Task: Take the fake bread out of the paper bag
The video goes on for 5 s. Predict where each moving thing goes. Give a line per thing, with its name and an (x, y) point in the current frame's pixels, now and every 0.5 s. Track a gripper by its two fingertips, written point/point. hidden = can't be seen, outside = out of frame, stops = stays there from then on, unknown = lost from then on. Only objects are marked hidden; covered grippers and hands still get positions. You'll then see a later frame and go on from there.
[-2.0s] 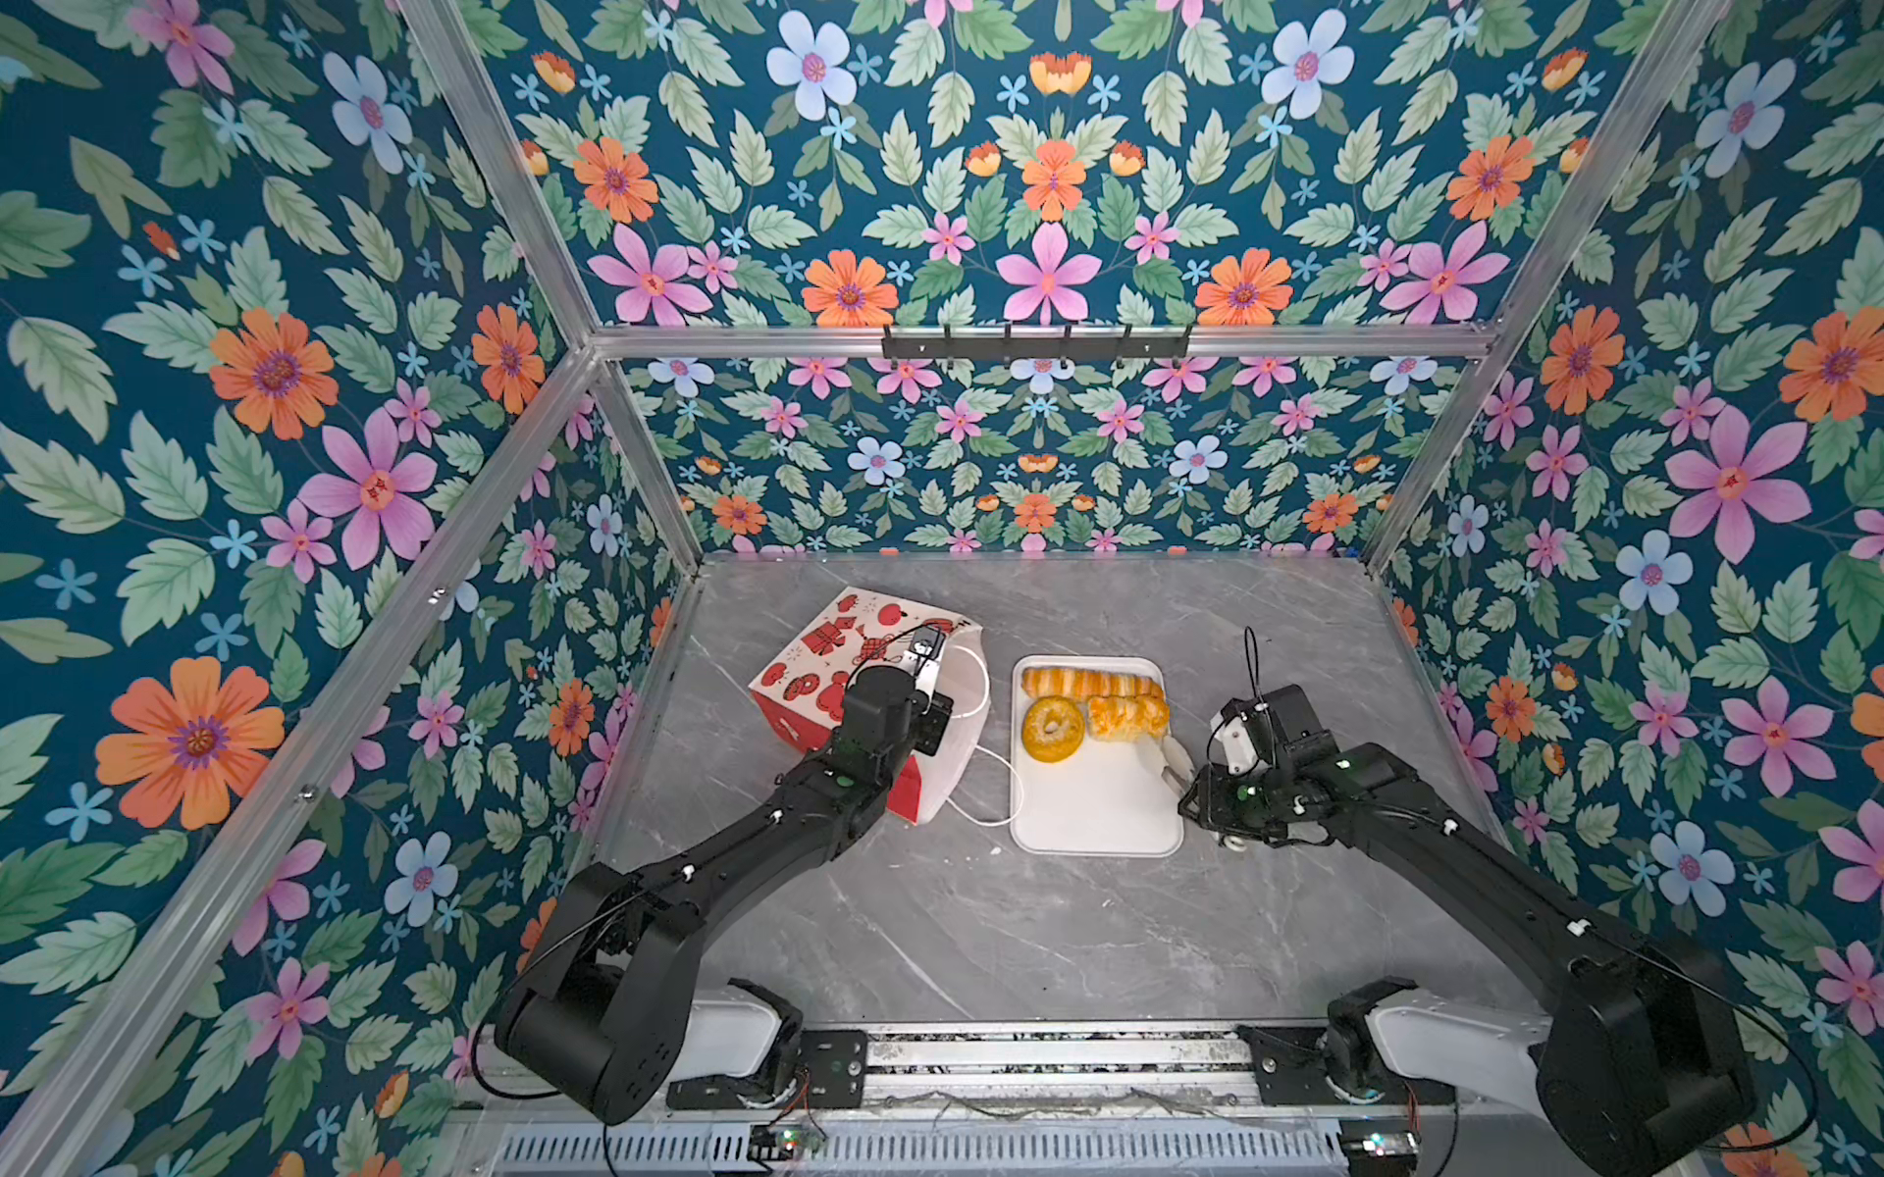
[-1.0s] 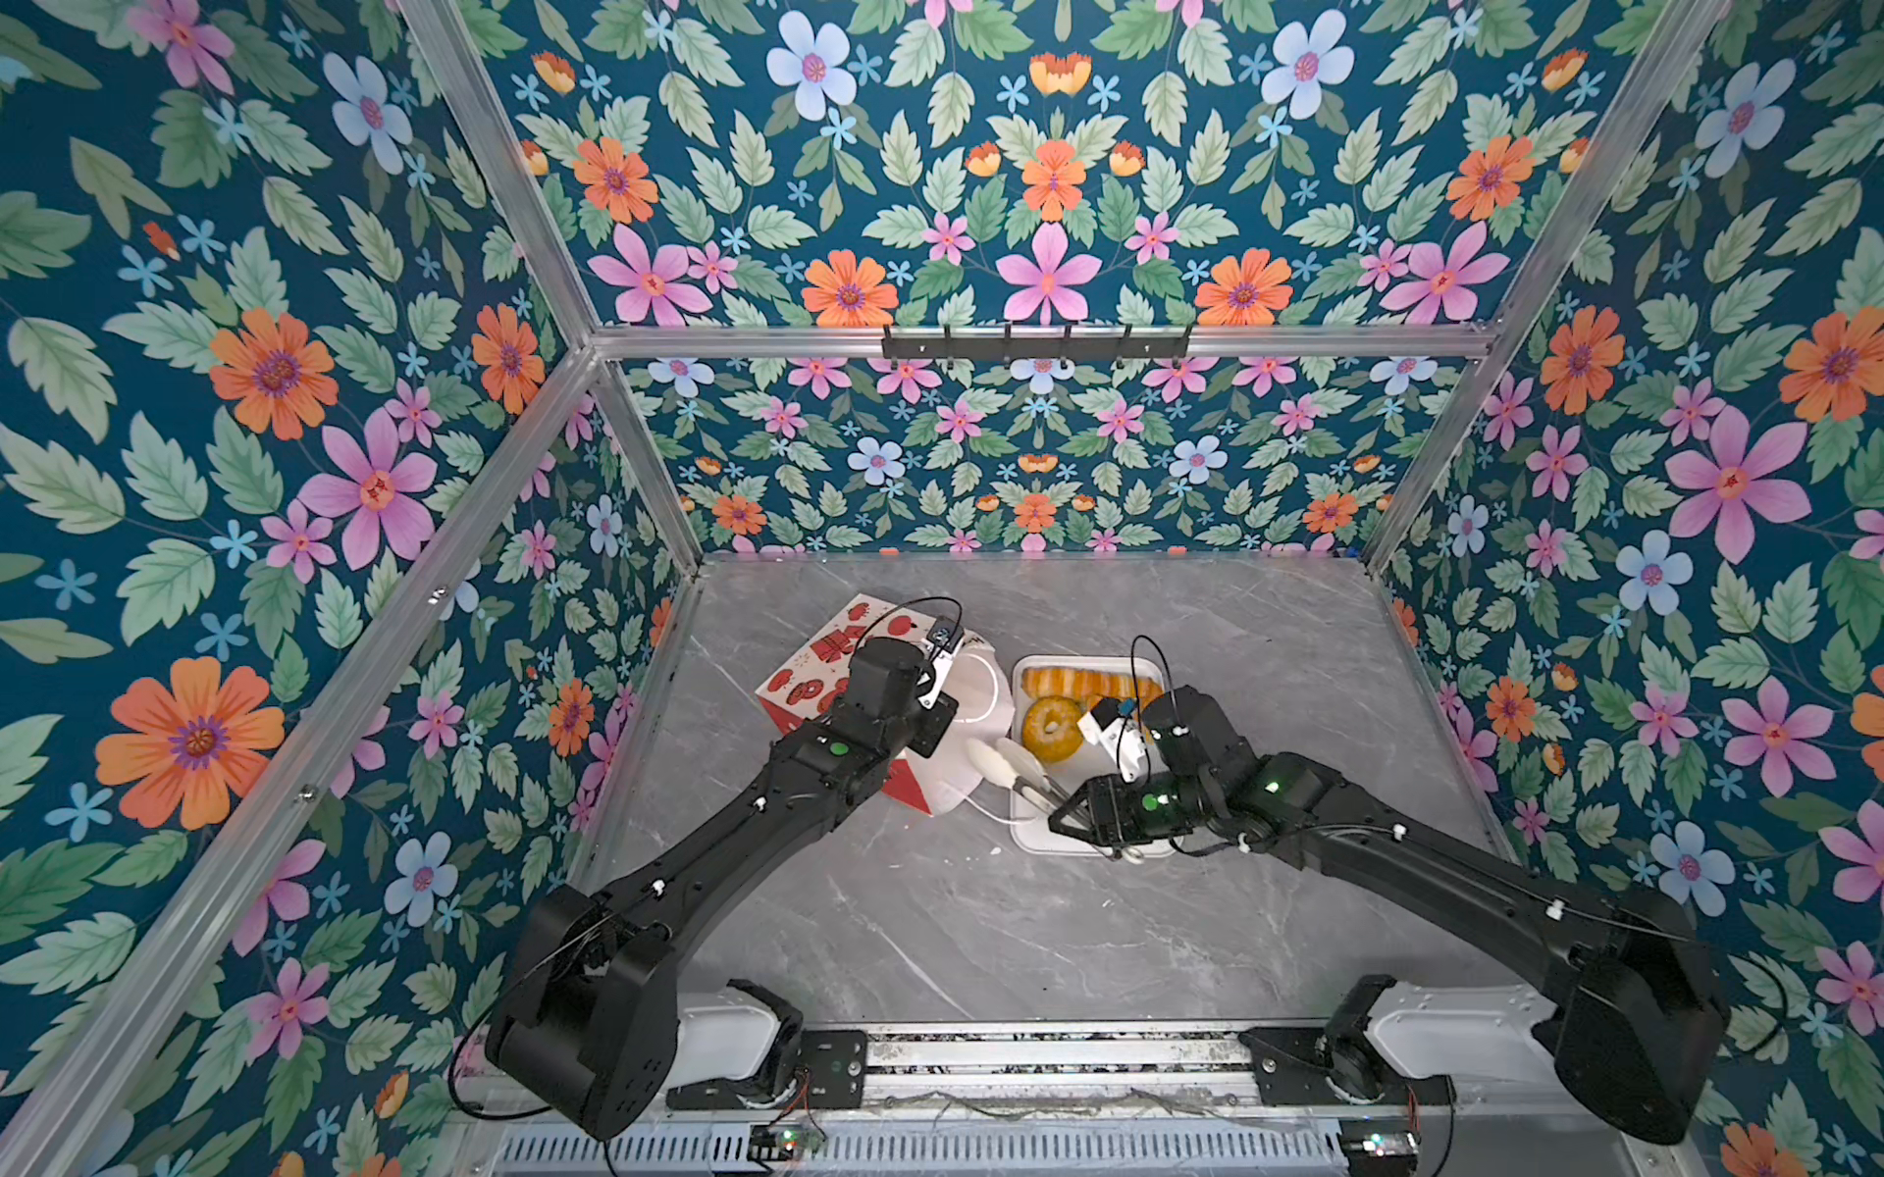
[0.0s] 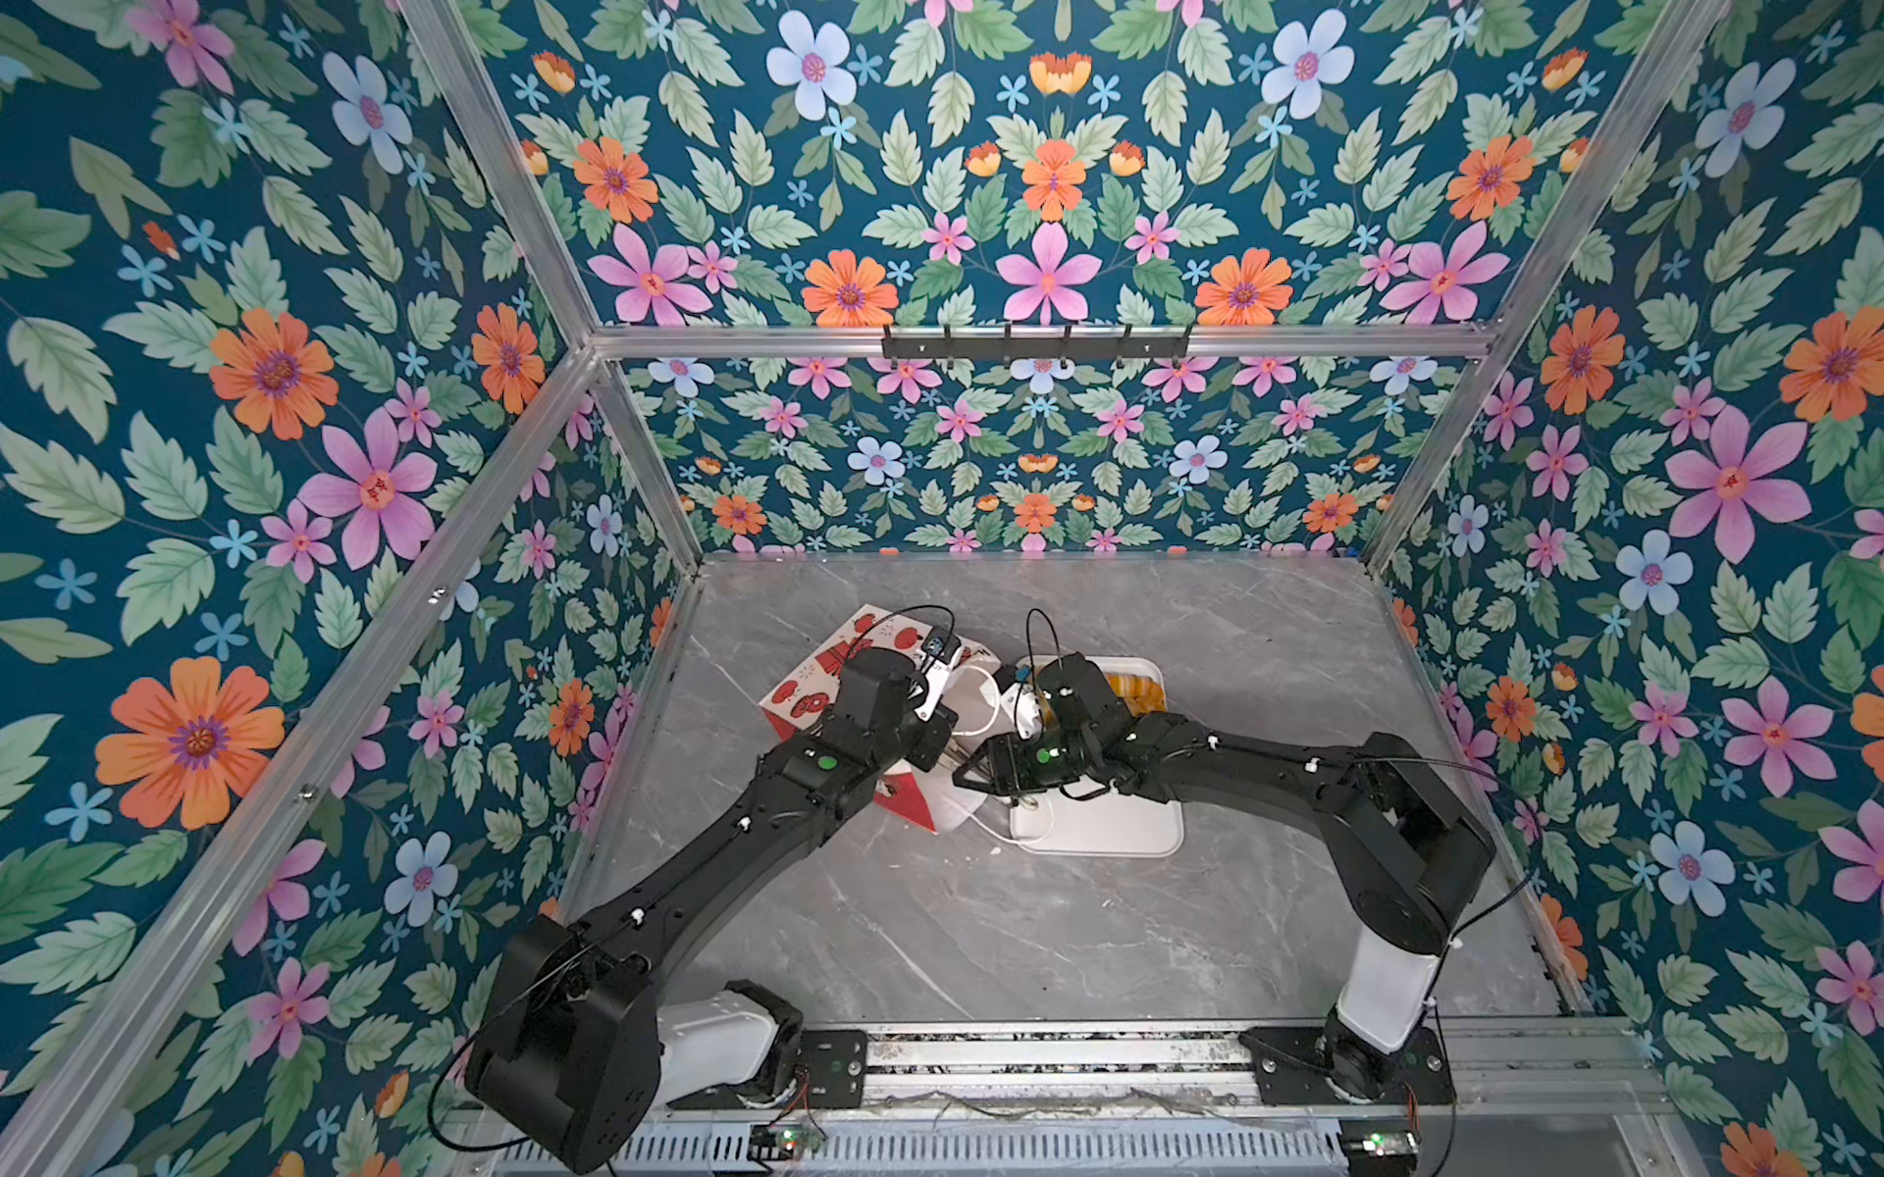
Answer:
metal tongs with white tips: (954, 762) (939, 762) (983, 771) (1027, 783) (1076, 797) (1150, 845) (1175, 859) (1199, 859) (1195, 853) (1051, 812) (978, 780)
brown triangular bread: hidden hidden hidden (949, 731) (995, 742) (1086, 784) (1123, 797) stops
robot's right gripper: (956, 777)/(976, 775) (946, 774)/(958, 773) (981, 786)/(991, 785) (1021, 788)/(1031, 788) (1068, 818)/(1077, 820) (1151, 871)/(1161, 877) (1164, 884)/(1177, 893) (1185, 881)/(1209, 896) (1182, 875)/(1203, 886) (1049, 836)/(1068, 835) (969, 789)/(989, 787)

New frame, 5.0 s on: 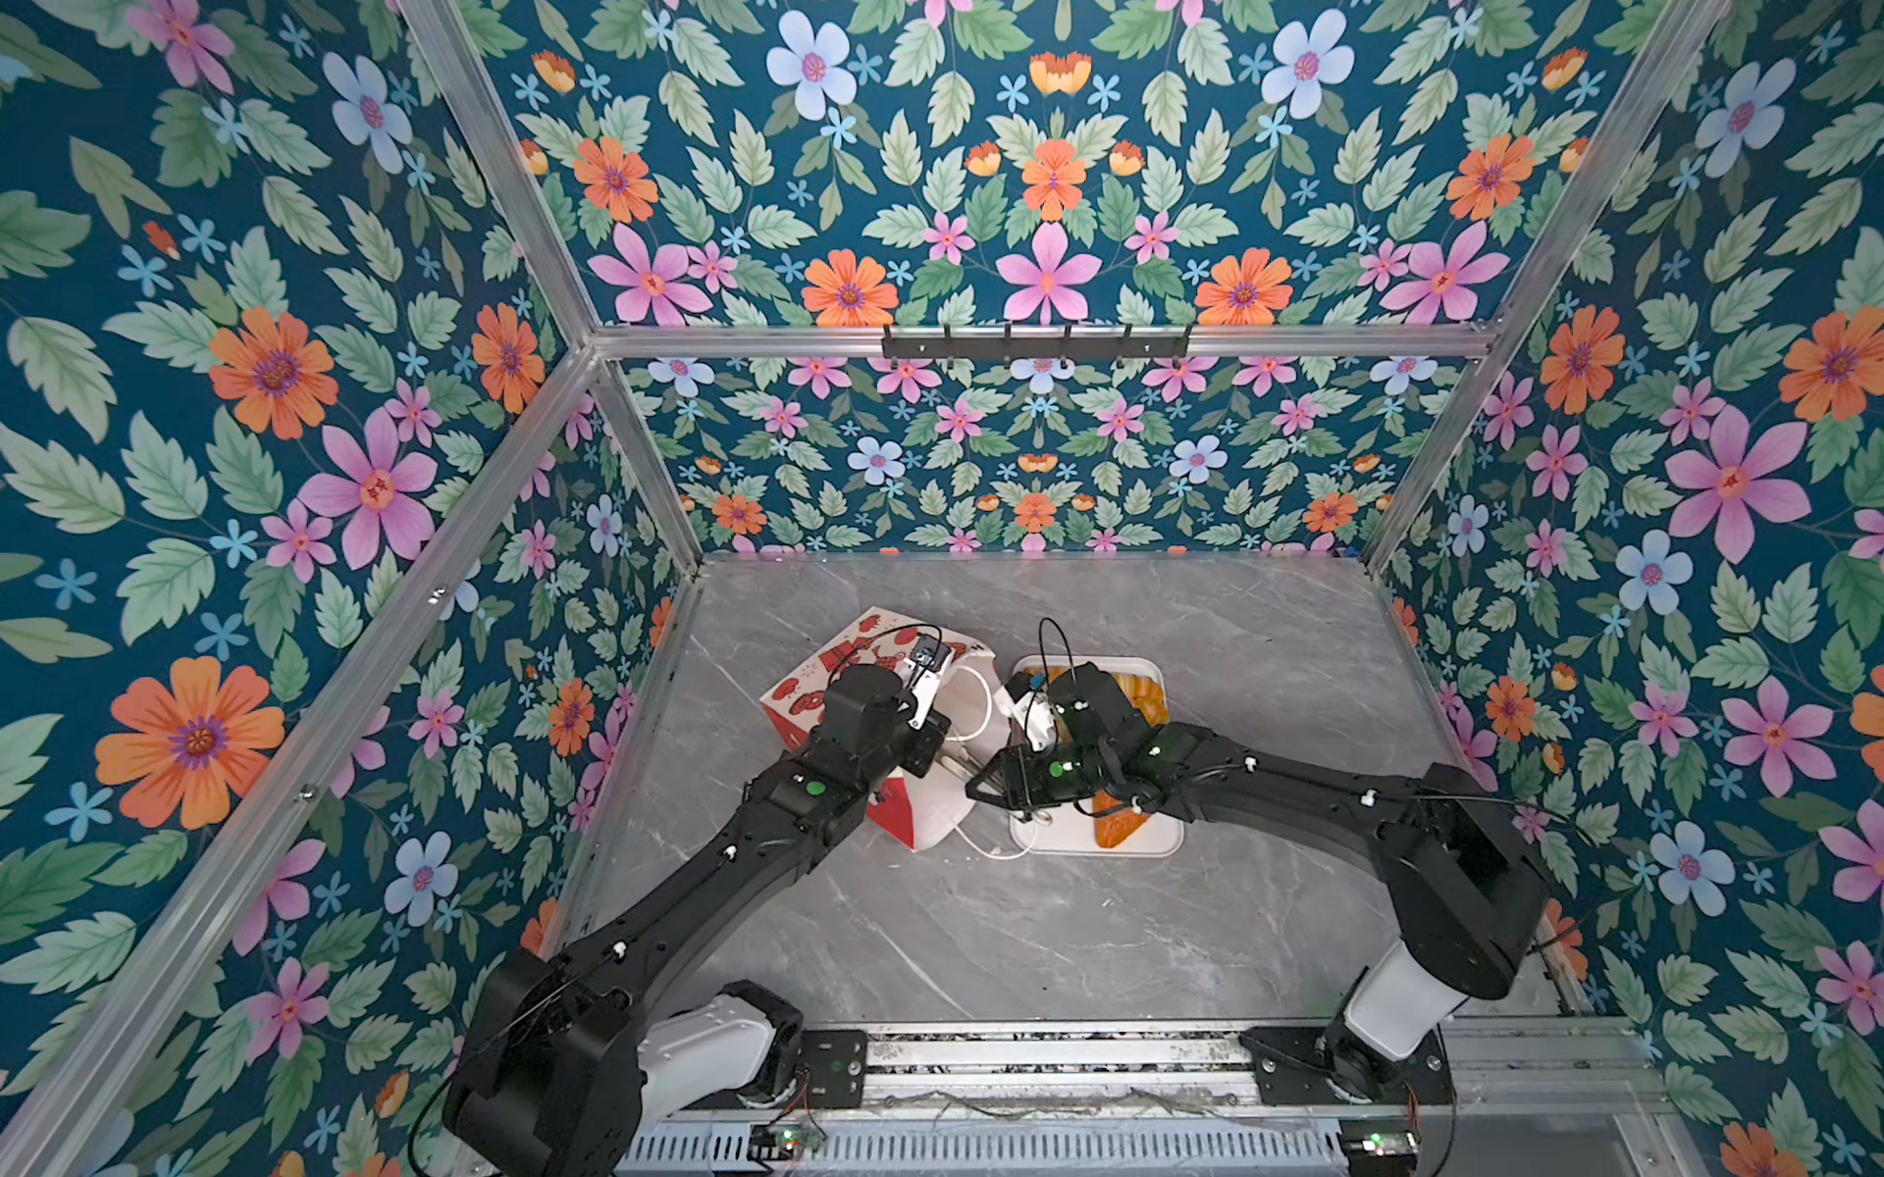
red and white paper bag: (883, 718) (881, 718) (873, 723) (872, 723) (874, 721) (867, 710) (855, 704) (833, 708) stops
metal tongs with white tips: (977, 780) (963, 763) (936, 757) (940, 758) (966, 762) (1027, 787) (1095, 822) (1139, 858) (1152, 871) (1148, 862) (1139, 830)
yellow striped croissant: hidden hidden hidden hidden hidden (937, 712) (996, 742) (1046, 777) (1063, 796) stops
robot's left gripper: (934, 695)/(934, 695) (939, 702)/(939, 702) (938, 706)/(938, 706) (936, 707)/(936, 707) (933, 702)/(933, 702) (923, 691)/(923, 691) (911, 680)/(911, 680) (887, 679)/(887, 679) stops
robot's right gripper: (969, 789)/(989, 788) (963, 768)/(987, 763) (946, 761)/(970, 756) (945, 766)/(959, 763) (968, 771)/(980, 769) (1025, 803)/(1038, 801) (1100, 846)/(1112, 845) (1146, 888)/(1159, 888) (1147, 902)/(1161, 903) (1144, 889)/(1171, 890) (1135, 858)/(1161, 856)

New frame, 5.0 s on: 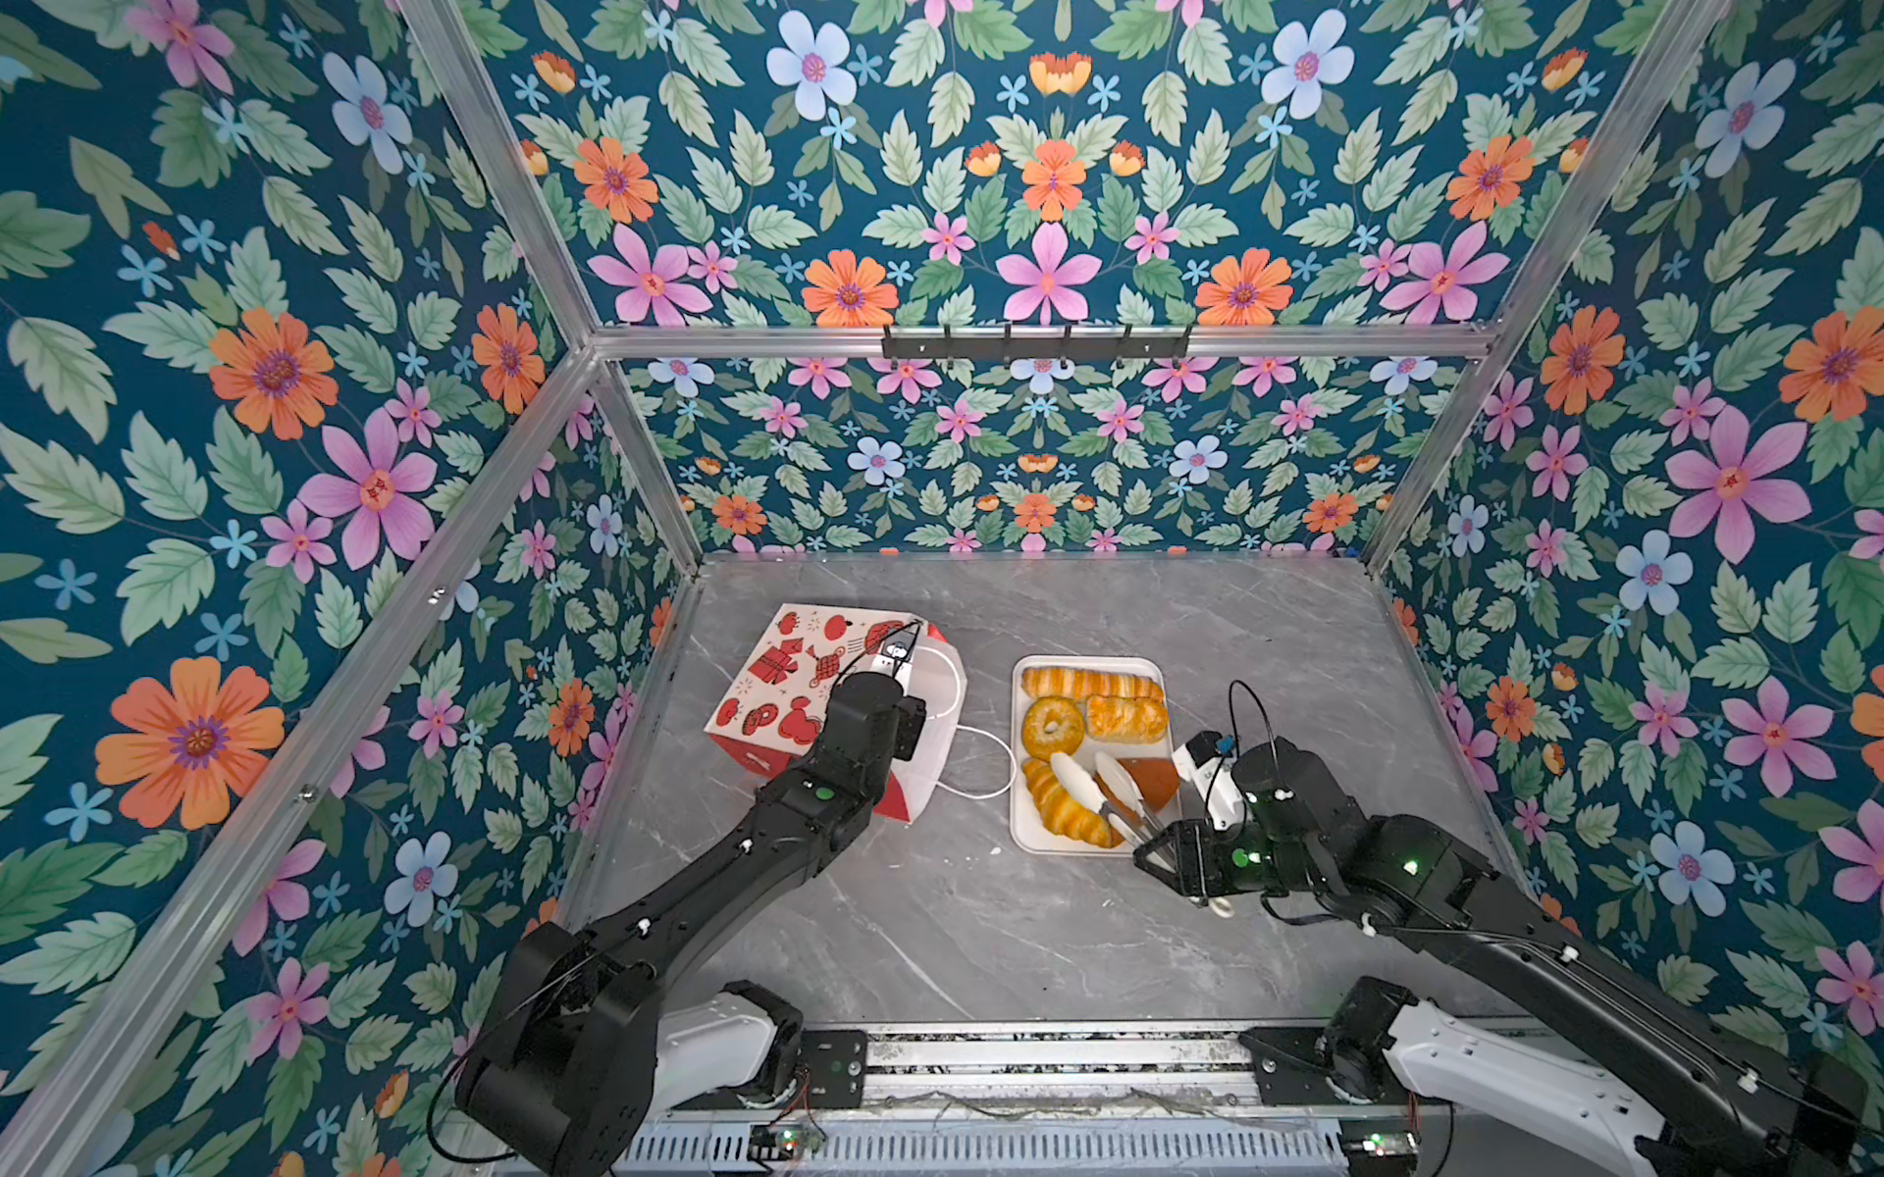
red and white paper bag: (839, 709) (895, 694) (906, 698) (916, 700) (921, 698) (925, 700) (927, 698) stops
metal tongs with white tips: (1139, 830) (1027, 806) (995, 788) (967, 773) (961, 766) (961, 761) (965, 757) (968, 754) (975, 762) (992, 774) (980, 756)
robot's left gripper: (890, 679)/(890, 679) (933, 668)/(933, 668) (948, 688)/(948, 688) (956, 687)/(956, 687) (958, 680)/(958, 680) stops
robot's right gripper: (1135, 858)/(1161, 856) (1029, 826)/(1047, 821) (991, 807)/(1010, 804) (966, 788)/(991, 781) (960, 789)/(985, 781) (962, 785)/(985, 775) (961, 784)/(982, 771) (966, 780)/(987, 766) (973, 786)/(994, 773) (983, 796)/(1005, 783) (977, 776)/(998, 764)

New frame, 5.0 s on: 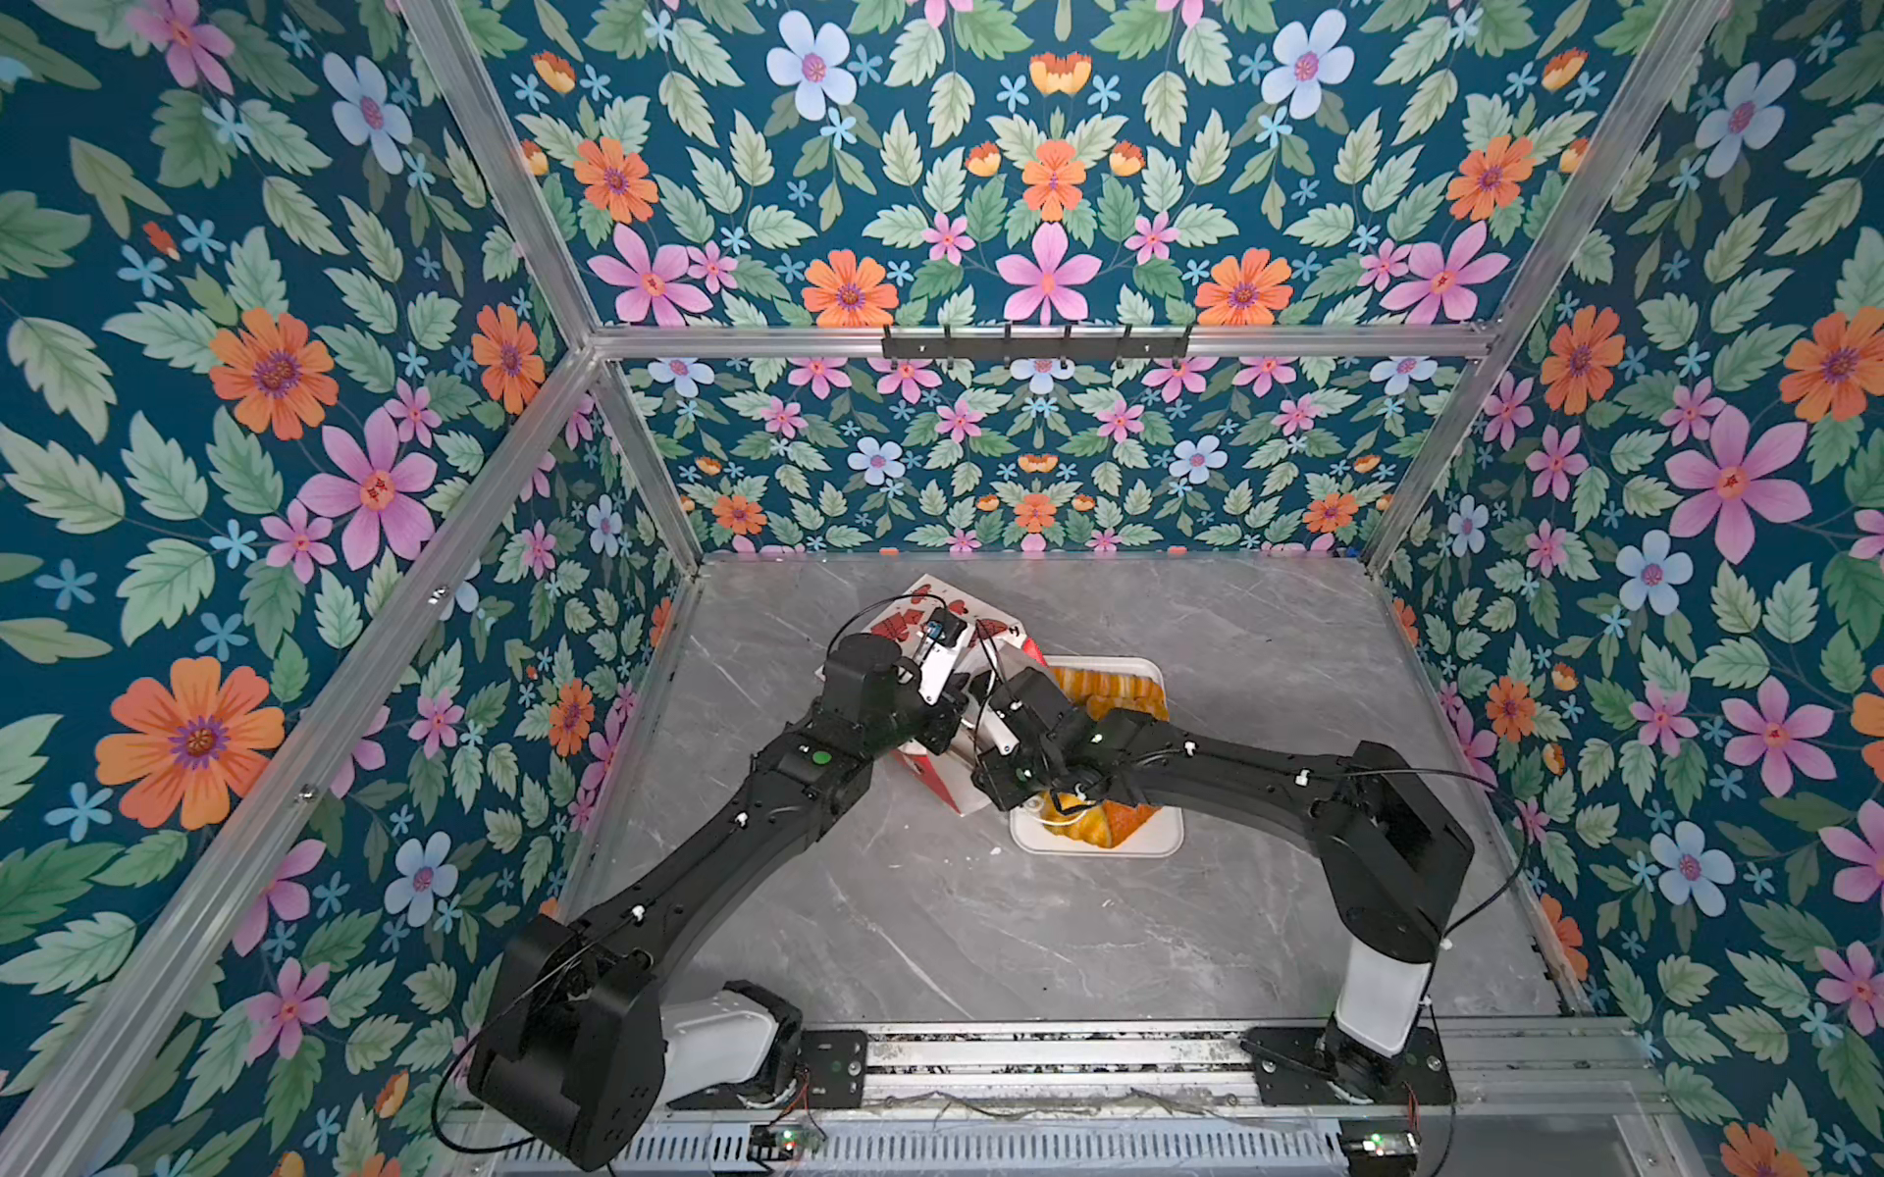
metal tongs with white tips: (980, 756) (977, 750) (973, 748) (980, 756) (1000, 764) (996, 774) (970, 773) (954, 764) (966, 767) (992, 775) (1022, 783)
robot's right gripper: (977, 776)/(998, 764) (977, 770)/(1001, 758) (972, 765)/(997, 753) (975, 769)/(988, 763) (1001, 773)/(1013, 767) (994, 783)/(1014, 775) (966, 780)/(989, 770) (960, 784)/(983, 775) (957, 783)/(971, 778) (976, 783)/(988, 778) (1016, 794)/(1029, 789)

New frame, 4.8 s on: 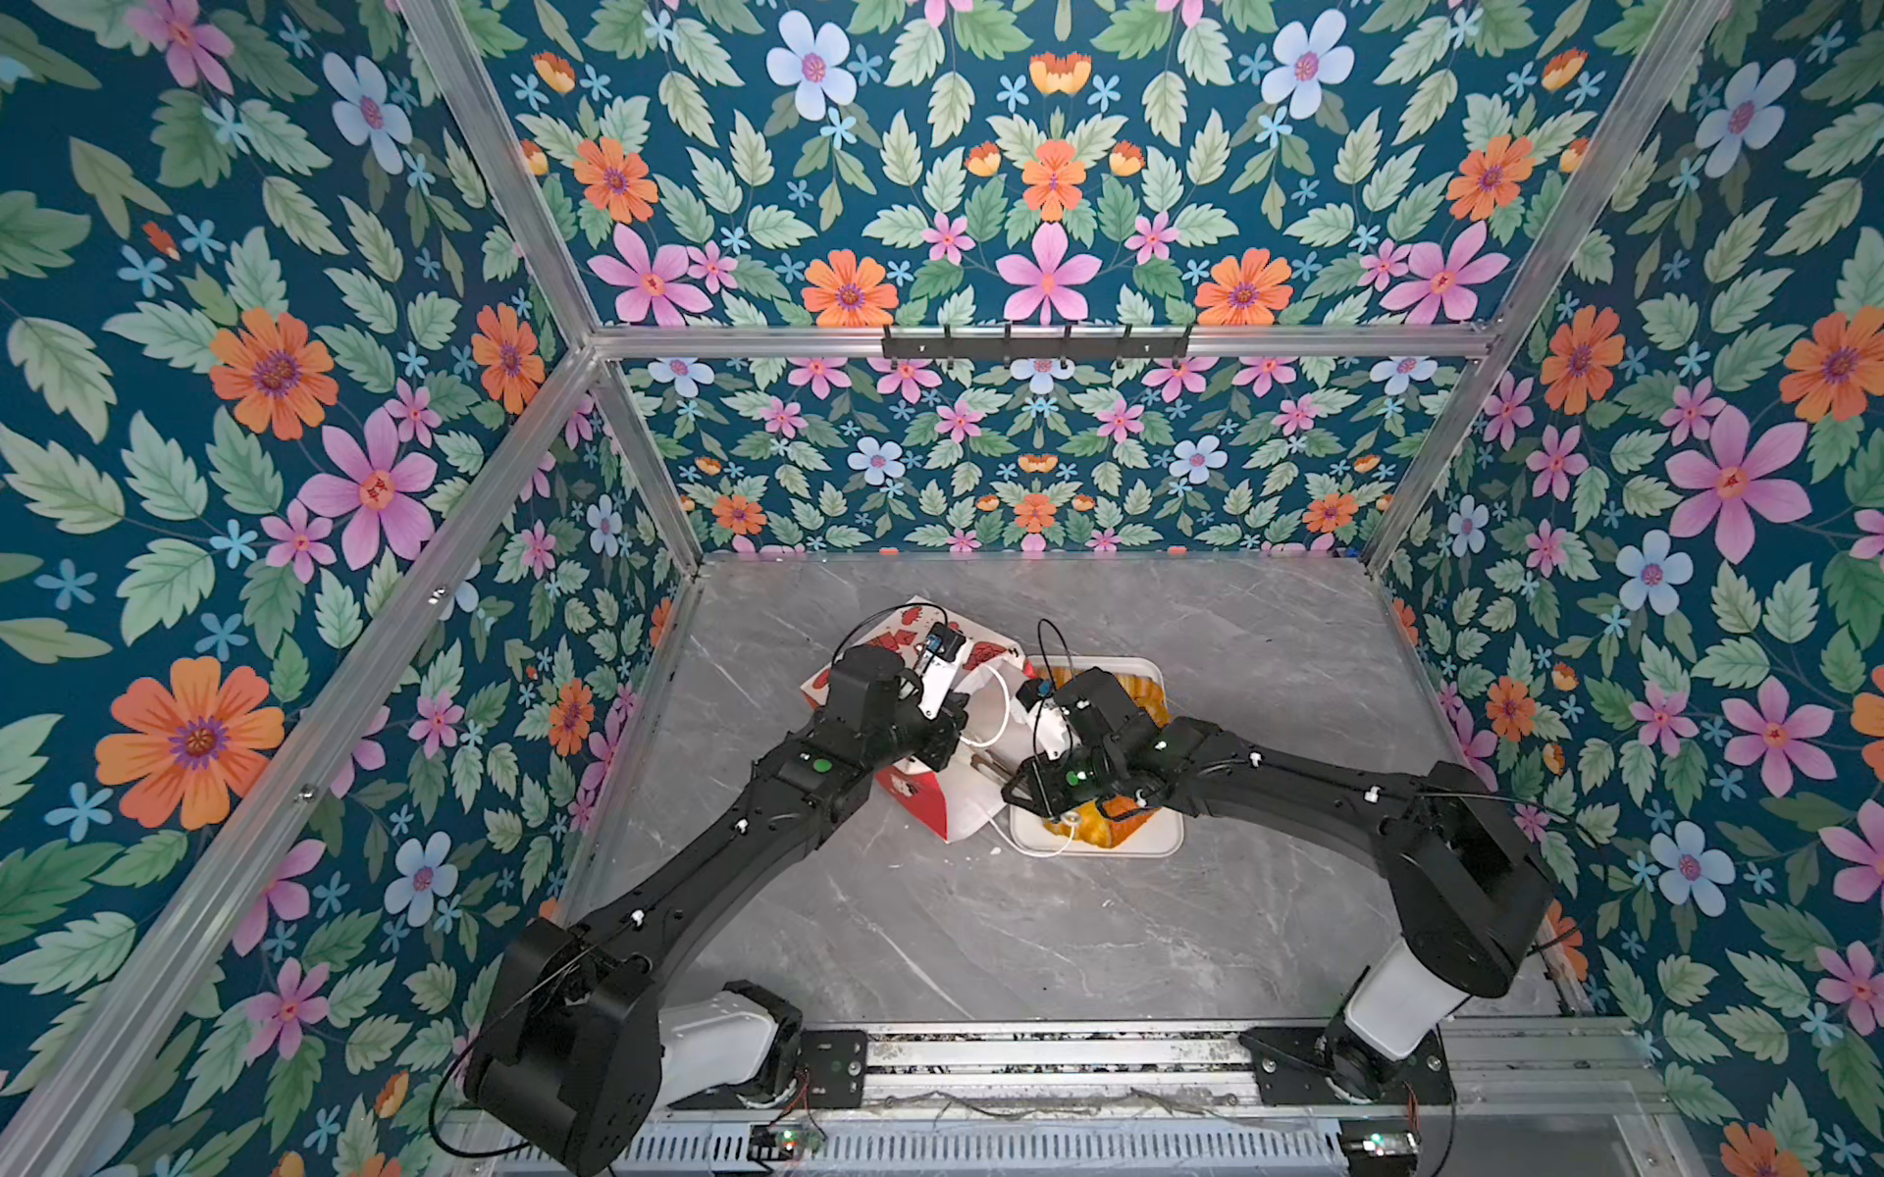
metal tongs with white tips: (1007, 780) (1045, 789) (1107, 803) (1155, 787) (1186, 777) (1189, 777) (1192, 782) (1200, 788) (1223, 772) (1103, 795) (1028, 781)
yellow flower-shaped bun: hidden (957, 715) (1010, 724) (1072, 711) (1112, 706) (1117, 709) (1119, 714) stops
robot's right gripper: (1005, 793)/(1018, 788) (1042, 801)/(1055, 797) (1104, 823)/(1116, 823) (1189, 800)/(1202, 806) (1184, 794)/(1196, 803) (1182, 790)/(1193, 799) (1188, 794)/(1199, 804) (1193, 804)/(1210, 819) (1210, 790)/(1229, 804) (1109, 822)/(1130, 821) (1012, 794)/(1031, 792)

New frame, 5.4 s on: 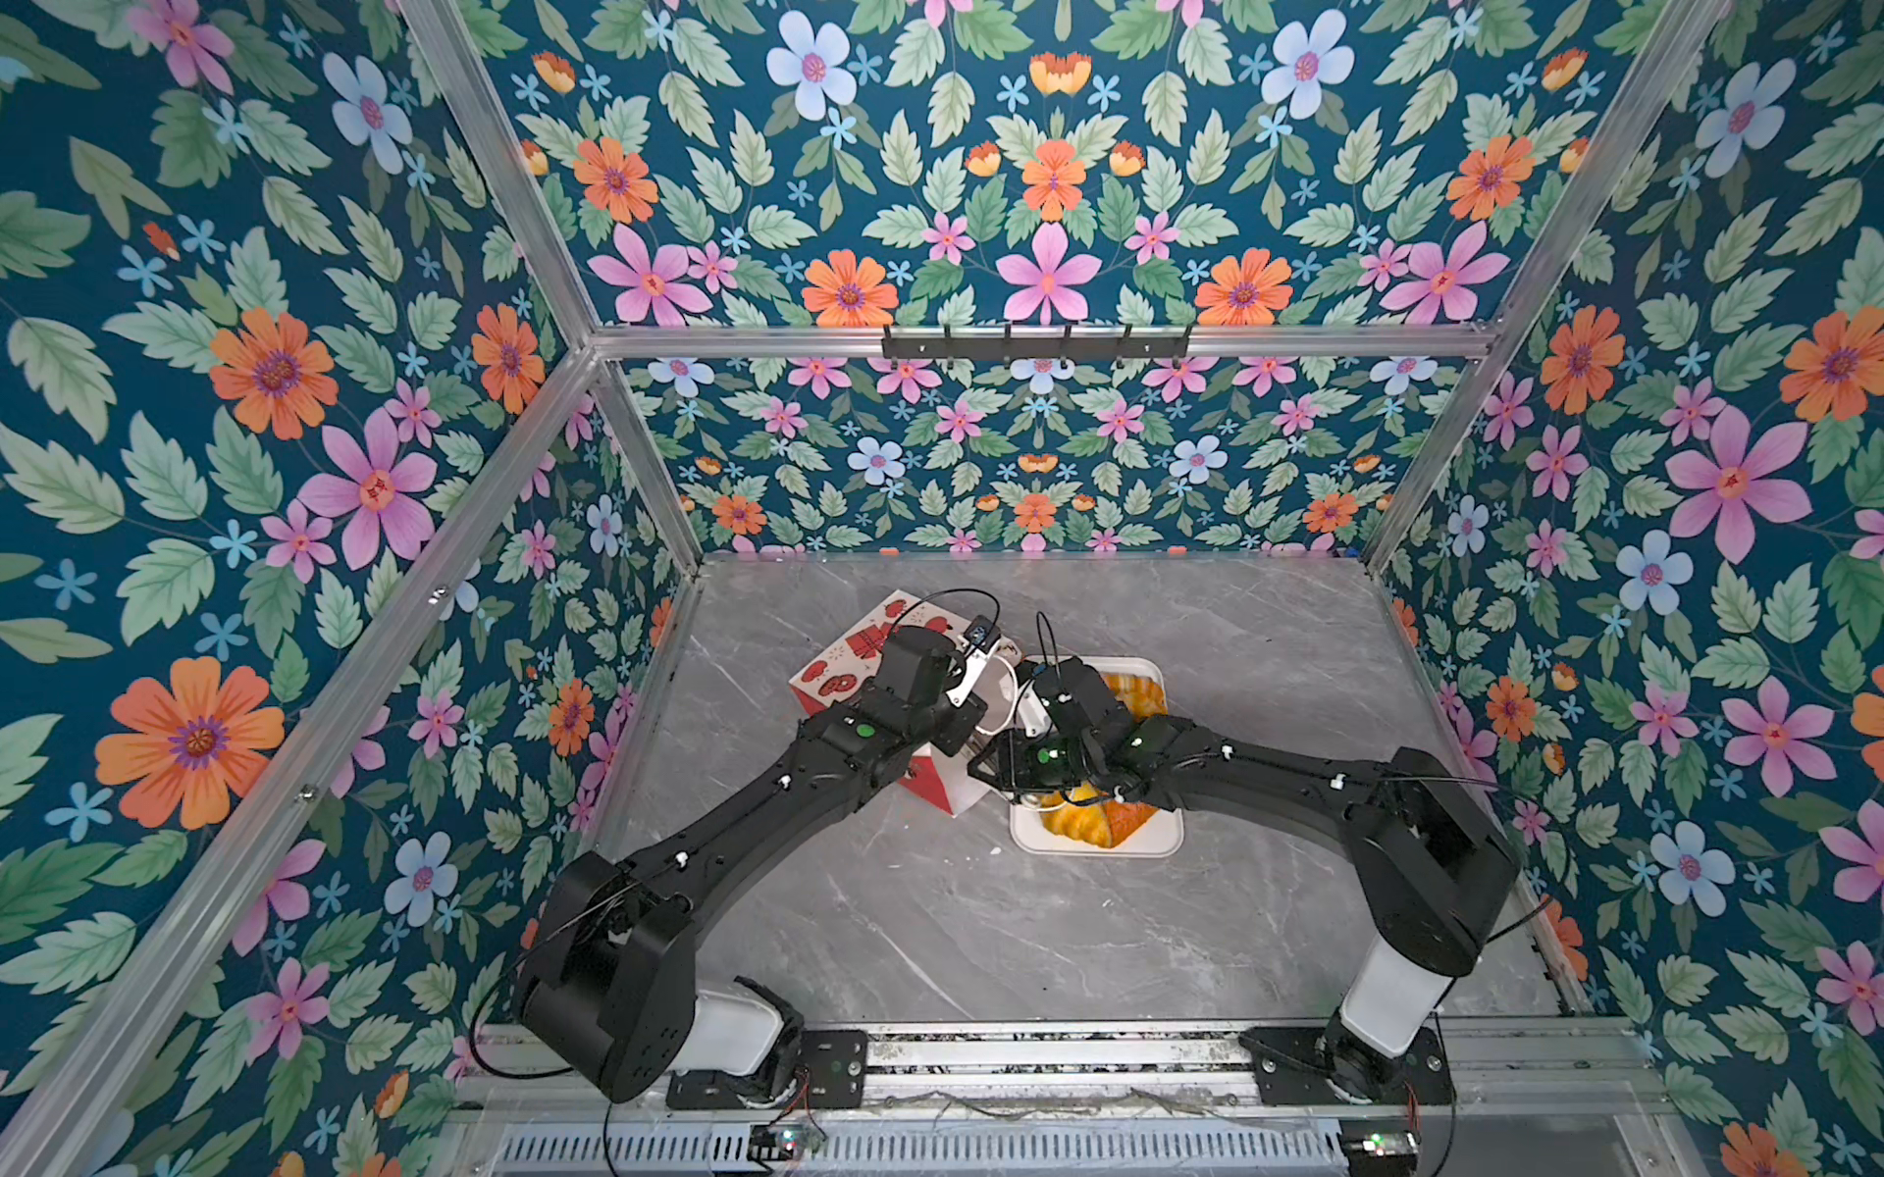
metal tongs with white tips: (974, 759) (957, 767) (948, 760) (946, 752) (950, 751) (985, 763) (1017, 774) (1032, 779) (1026, 778) (1016, 774) (995, 765)
robot's right gripper: (971, 767)/(989, 768) (967, 777)/(984, 781) (950, 765)/(969, 770) (941, 759)/(958, 764) (953, 759)/(962, 762) (985, 772)/(994, 774) (1017, 790)/(1027, 792) (1025, 789)/(1043, 791) (1022, 779)/(1043, 779) (1015, 786)/(1038, 786) (998, 774)/(1011, 774)

